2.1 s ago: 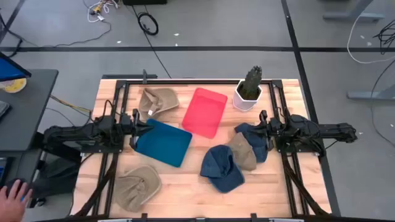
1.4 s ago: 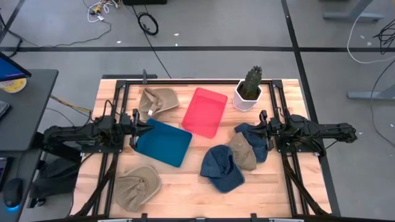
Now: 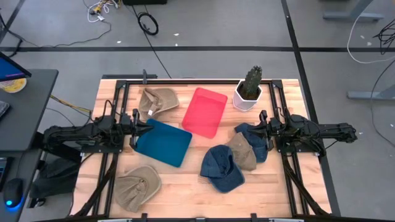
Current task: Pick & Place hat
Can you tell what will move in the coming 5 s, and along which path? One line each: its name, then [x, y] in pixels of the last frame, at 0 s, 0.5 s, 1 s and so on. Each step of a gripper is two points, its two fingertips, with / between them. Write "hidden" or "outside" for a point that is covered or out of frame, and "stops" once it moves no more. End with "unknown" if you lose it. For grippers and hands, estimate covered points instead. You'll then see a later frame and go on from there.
robot's left gripper: [154, 127]/[154, 128] [154, 127]/[154, 128] [154, 127]/[154, 128] [154, 127]/[154, 128] [141, 106]/[141, 107] [137, 90]/[137, 91] [132, 68]/[133, 68] [144, 71]/[144, 72] [139, 74]/[139, 75] [150, 80]/[151, 82] [152, 81]/[154, 85]
robot's right gripper: [247, 131]/[247, 130] [247, 131]/[247, 130] [247, 131]/[247, 130] [250, 127]/[250, 126] [261, 116]/[261, 116] [266, 108]/[266, 107] [272, 79]/[272, 79] [271, 75]/[271, 74] [271, 75]/[271, 74] [264, 93]/[268, 85] [263, 111]/[269, 107]

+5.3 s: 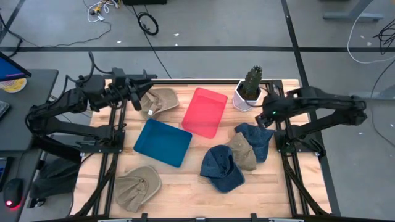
blue denim cap: [254, 142] [254, 142] [254, 142] [254, 141] [254, 135] [254, 129] [251, 122] [238, 114] [220, 113] [204, 113] [197, 105]
robot's left gripper: [151, 79]/[154, 83] [151, 80]/[154, 83] [151, 80]/[154, 83] [156, 81]/[159, 85] stops
robot's right gripper: [261, 121]/[269, 118] [255, 130]/[267, 128] [252, 136]/[263, 136] [254, 138]/[263, 139] [257, 136]/[257, 136] [259, 122]/[259, 122] [257, 113]/[257, 113] [246, 106]/[246, 106] [224, 109]/[224, 109] [213, 106]/[213, 106] [207, 96]/[207, 96]

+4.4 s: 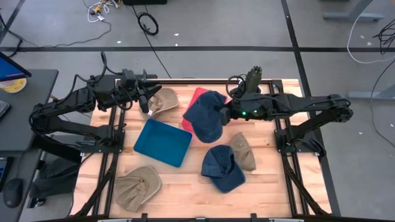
blue denim cap: [206, 115] [196, 105] [198, 104] [204, 105] [207, 104] [207, 105] stops
robot's right gripper: [215, 107]/[215, 107] [206, 98]/[206, 98] [207, 100]/[207, 100] [211, 100]/[211, 100] [216, 98]/[216, 98] [210, 102]/[211, 102] [214, 101]/[214, 101] [213, 100]/[213, 100] [215, 98]/[215, 98] [215, 101]/[216, 101] [212, 99]/[217, 102]

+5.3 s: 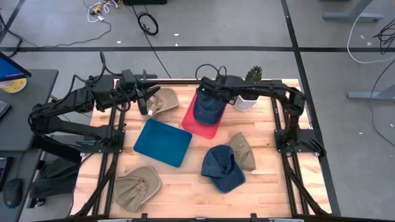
tan cap: [239, 153] [239, 153] [239, 153] [239, 153] [239, 153] [239, 153] [239, 153] [239, 153] [238, 153] [239, 150] [244, 140]
robot's left gripper: [158, 83]/[160, 87] [158, 83]/[160, 87] [158, 83]/[160, 87] [158, 83]/[160, 85] [158, 82]/[160, 85] [161, 84]/[164, 86] [163, 87]/[166, 90] stops
robot's right gripper: [211, 93]/[221, 97] [213, 105]/[223, 103] [241, 129]/[247, 123] [256, 138]/[258, 129] [258, 151]/[255, 143] [249, 158]/[245, 150] [246, 158]/[243, 149] [246, 155]/[244, 149] [243, 153]/[243, 152] [247, 150]/[247, 150] [250, 137]/[250, 137]

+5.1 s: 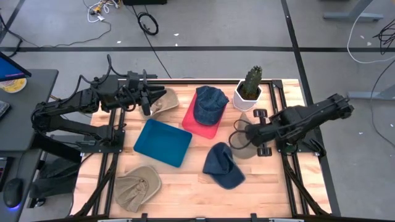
tan cap: [245, 138] [240, 131] [223, 125] [208, 115] [204, 111] [200, 107] [200, 106] [199, 106] [199, 105] [176, 111] [165, 125]
robot's left gripper: [165, 88]/[166, 91] [165, 89]/[167, 92] [170, 97]/[170, 102] [188, 96]/[191, 108] [194, 99]/[199, 112] [194, 92]/[200, 106] [194, 93]/[199, 105] [197, 102]/[198, 102] [191, 96]/[191, 96] [168, 102]/[168, 102] [160, 121]/[160, 121]
robot's right gripper: [252, 135]/[252, 135] [248, 125]/[248, 125] [231, 116]/[231, 116] [215, 108]/[215, 108] [208, 102]/[208, 102] [205, 100]/[205, 100] [201, 100]/[201, 100] [200, 102]/[200, 102] [207, 97]/[210, 89] [211, 96]/[217, 86] [212, 95]/[217, 87]

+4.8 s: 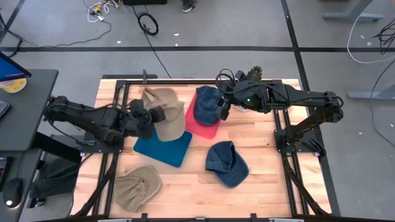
tan cap: [167, 119] [162, 134] [164, 132] [165, 129] [165, 132] [164, 139] [168, 141] [169, 138] [169, 135] [167, 138] [165, 144]
robot's left gripper: [162, 112]/[162, 112] [159, 126]/[159, 126] [165, 117]/[165, 117] [163, 125]/[163, 125] [168, 132]/[168, 132] [169, 139]/[168, 139] [173, 140]/[173, 140] [173, 137]/[173, 138] [177, 131]/[177, 131] [163, 136]/[163, 136] [166, 143]/[166, 143]

